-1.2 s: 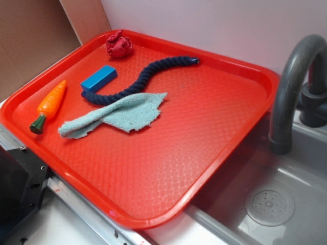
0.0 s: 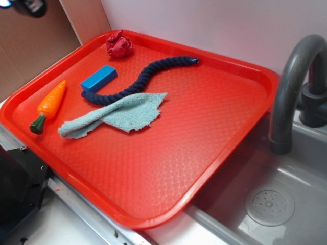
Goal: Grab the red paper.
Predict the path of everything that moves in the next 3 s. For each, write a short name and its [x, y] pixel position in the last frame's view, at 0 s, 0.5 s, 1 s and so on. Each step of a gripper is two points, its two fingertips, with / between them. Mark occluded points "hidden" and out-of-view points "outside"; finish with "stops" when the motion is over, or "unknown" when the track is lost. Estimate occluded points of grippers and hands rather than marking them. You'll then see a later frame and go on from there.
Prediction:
crumpled red paper: [119, 44] [119, 44] [119, 44] [120, 43] [119, 42] [97, 22] [77, 2]
robot's right gripper: [13, 6]/[41, 12] [66, 26]/[90, 30] [92, 36]/[114, 40] [117, 43]/[136, 48] [122, 49]/[138, 53] [113, 35]/[127, 39] outside

